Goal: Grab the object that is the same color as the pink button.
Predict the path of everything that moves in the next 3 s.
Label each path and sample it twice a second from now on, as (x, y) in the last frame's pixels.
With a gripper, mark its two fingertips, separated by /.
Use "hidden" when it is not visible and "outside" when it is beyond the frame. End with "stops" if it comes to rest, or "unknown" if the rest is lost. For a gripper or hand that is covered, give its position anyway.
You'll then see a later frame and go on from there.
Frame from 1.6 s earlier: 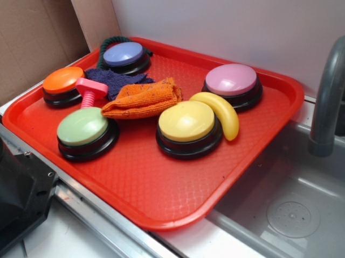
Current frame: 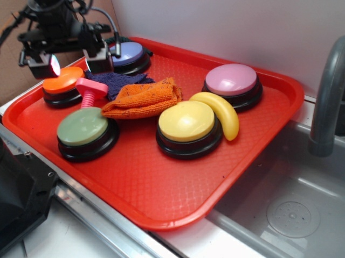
pink toy bolt: (90, 92) (89, 93) (89, 93) (85, 85) (80, 72) (74, 58) (71, 51)
robot's right gripper: (55, 78)/(98, 72) (70, 96)/(109, 92) (70, 105)/(108, 101) (77, 106)/(105, 102) (76, 106)/(103, 103) (68, 82)/(97, 79) (72, 53)/(99, 58)

